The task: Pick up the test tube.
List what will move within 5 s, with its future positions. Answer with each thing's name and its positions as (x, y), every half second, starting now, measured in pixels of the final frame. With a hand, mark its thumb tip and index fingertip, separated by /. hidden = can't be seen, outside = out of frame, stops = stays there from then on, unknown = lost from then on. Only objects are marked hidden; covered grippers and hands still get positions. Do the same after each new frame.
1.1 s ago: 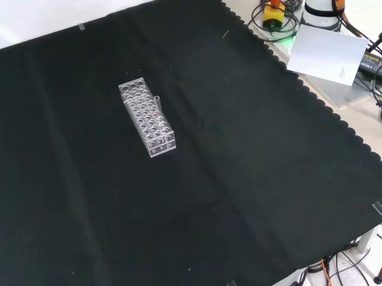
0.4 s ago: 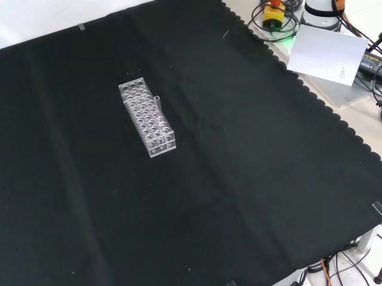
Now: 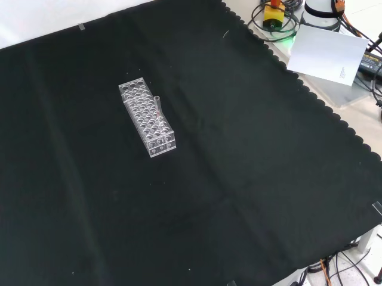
robot hand: outside outside (208, 10)/(165, 5) (194, 36)/(152, 36) (177, 54)/(138, 56) (165, 68)/(131, 71) (162, 78)/(133, 81) (167, 87)/(140, 92) (175, 94)/(149, 100) (175, 100)/(151, 106) (171, 103)/(152, 107)

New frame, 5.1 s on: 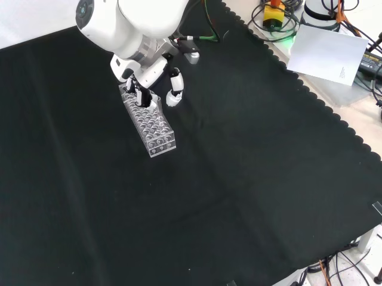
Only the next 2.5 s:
clear glass test tube: (160, 113) (161, 113) (158, 110) (155, 106) (153, 98) (150, 92)
robot hand: (171, 103)/(153, 107) (167, 105)/(155, 105) (162, 102)/(151, 102) (159, 96)/(147, 96) (157, 87)/(144, 86) (156, 80)/(143, 80)

